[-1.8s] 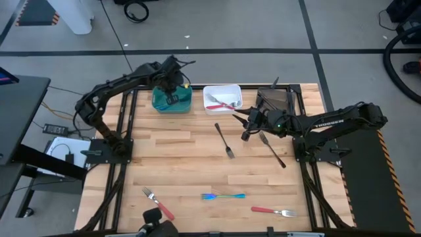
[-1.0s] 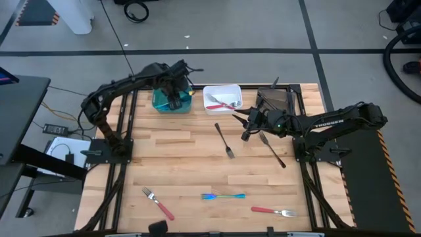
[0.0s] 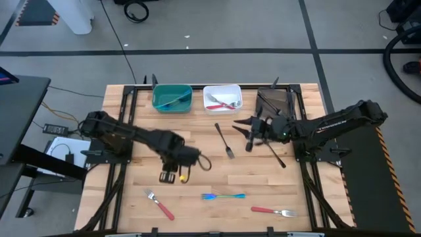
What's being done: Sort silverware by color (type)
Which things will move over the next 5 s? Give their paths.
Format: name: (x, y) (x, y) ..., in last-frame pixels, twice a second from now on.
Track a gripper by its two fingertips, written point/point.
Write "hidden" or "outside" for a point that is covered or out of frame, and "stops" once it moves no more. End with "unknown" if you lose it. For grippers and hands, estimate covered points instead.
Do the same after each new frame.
red-handled fork: (159, 203) (159, 203) (159, 203) (159, 203) (159, 202) (161, 196) (170, 197) (180, 193) (180, 191) stops
robot's left gripper: (175, 163)/(174, 168) (164, 182)/(164, 187) (158, 201)/(157, 206) (157, 200)/(156, 205) (158, 200)/(157, 205) (158, 196)/(158, 198) (168, 200)/(168, 200) (177, 195)/(177, 195) (178, 193)/(178, 193) (181, 188)/(181, 191) (181, 188)/(181, 192)
robot's right gripper: (232, 126)/(234, 121) (235, 141)/(235, 135) (237, 150)/(237, 145) (238, 154)/(238, 149) stops

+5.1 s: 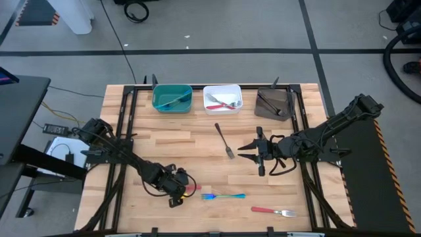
red-handled fork: (180, 189) (182, 185) (184, 181) (184, 178) stops
robot's left gripper: (181, 186)/(181, 190) (181, 185)/(181, 186) (184, 180)/(184, 180) (187, 182)/(187, 184) (186, 180)/(188, 184) (169, 188)/(171, 192) (167, 184)/(169, 188) (170, 187)/(172, 191) (167, 184)/(169, 188) (168, 183)/(170, 187) (158, 180)/(161, 184)

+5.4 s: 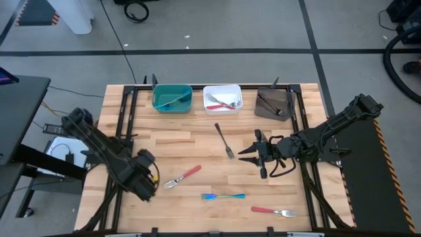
red-handled fork: (183, 177) (183, 177) (183, 177) (183, 177) (183, 177) (183, 177) (186, 177) (187, 177) (190, 175) (199, 157) (211, 125)
robot's left gripper: (141, 165)/(145, 169) (138, 141)/(142, 143) (164, 169)/(167, 170) (166, 182)/(169, 183) (162, 182)/(165, 183) (163, 183)/(166, 184) (168, 188)/(171, 189) (170, 186)/(173, 187) (175, 187)/(175, 187) (185, 172)/(185, 172) (203, 141)/(203, 141)
robot's right gripper: (239, 159)/(238, 154) (239, 159)/(238, 154) (239, 160)/(239, 155) (239, 160)/(239, 155) (239, 160)/(239, 155) (239, 160)/(239, 155) (239, 160)/(239, 155) (239, 160)/(239, 155) (239, 160)/(239, 155) (239, 160)/(239, 155) (238, 151)/(238, 146)

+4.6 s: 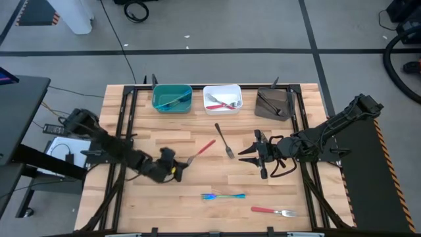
red-handled fork: (201, 153) (213, 118) (219, 102) (223, 90) (224, 97) stops
robot's left gripper: (188, 166)/(188, 166) (204, 132)/(204, 132) (205, 102)/(205, 102) (208, 95)/(208, 95) (212, 97)/(212, 97) (211, 97)/(212, 99) (210, 102)/(210, 105) (213, 114)/(213, 116) (214, 125)/(214, 127) (215, 129)/(214, 131) (215, 129)/(214, 131)
robot's right gripper: (239, 160)/(238, 155) (238, 147)/(239, 142) (239, 128)/(240, 124) (239, 110)/(241, 106) (239, 106)/(242, 102) (240, 106)/(243, 102) (244, 118)/(246, 114) (262, 142)/(265, 140) (268, 148)/(271, 146) stops

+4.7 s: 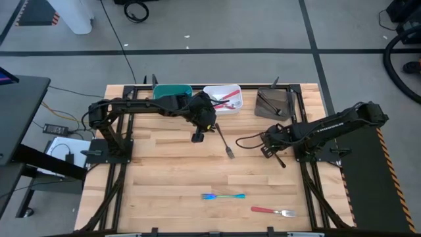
black fork: (272, 149) (271, 147) (270, 145) (270, 144) hidden (279, 124) (280, 133) (282, 143) (283, 149) stops
robot's right gripper: (269, 148)/(272, 146) (269, 146)/(271, 145) (267, 145)/(267, 145) (264, 122)/(264, 122) (274, 96)/(274, 96) (270, 97)/(273, 95) (270, 103)/(274, 101) (270, 119)/(273, 117) (278, 140)/(282, 138) (278, 144)/(281, 142) (279, 147)/(283, 145)

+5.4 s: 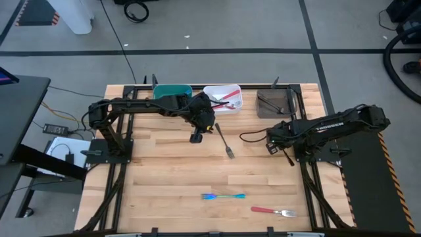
black fork: (283, 148) (281, 133) (280, 120) hidden hidden hidden hidden hidden hidden hidden hidden
robot's left gripper: (213, 130)/(212, 133) (213, 130)/(212, 133) (212, 130)/(211, 133) (211, 131)/(210, 133) (211, 131)/(210, 134) (209, 132)/(208, 134) (197, 142)/(197, 145) (208, 152)/(208, 155) (216, 182)/(216, 184) (221, 193)/(221, 196) (221, 196)/(221, 199)
robot's right gripper: (279, 145)/(281, 144) (276, 141)/(276, 141) (274, 109)/(275, 109) (273, 95)/(273, 94) (275, 98)/(276, 97) (275, 97)/(278, 93) (266, 99)/(270, 95) (255, 115)/(258, 111) (254, 115)/(257, 112) (252, 117)/(255, 115) (250, 121)/(254, 119)

